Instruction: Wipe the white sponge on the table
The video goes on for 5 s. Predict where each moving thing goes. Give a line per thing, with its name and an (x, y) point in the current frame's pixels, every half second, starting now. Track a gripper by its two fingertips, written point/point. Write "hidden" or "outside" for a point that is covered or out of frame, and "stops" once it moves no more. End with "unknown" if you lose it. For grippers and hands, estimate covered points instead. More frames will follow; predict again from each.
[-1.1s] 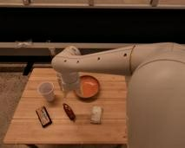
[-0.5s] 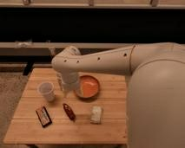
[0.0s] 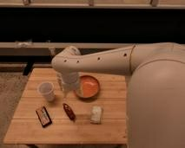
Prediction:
robot's right gripper: (65, 97)/(83, 95) (65, 97)/(83, 95) (65, 97)/(83, 95) (73, 102)/(91, 101) (79, 108)/(96, 108) (86, 110)/(102, 111) (90, 111)/(106, 113) (88, 112)/(104, 113) (88, 112)/(102, 113) (94, 113)/(98, 113) (99, 112)/(100, 112)

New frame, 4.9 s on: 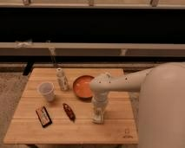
white sponge: (99, 115) (102, 113) (108, 112) (112, 115) (113, 122) (111, 129) (105, 129) (99, 128) (95, 125) (93, 119) (95, 115)
robot's right gripper: (98, 112)/(99, 113) (102, 110)/(104, 110) (108, 109)/(109, 110) (112, 112)/(113, 112) (114, 119)/(115, 119) (112, 125)/(113, 125) (104, 125)/(105, 125) (97, 124)/(99, 124) (94, 122)/(95, 121) (92, 116)/(93, 116) (89, 113)/(98, 112)

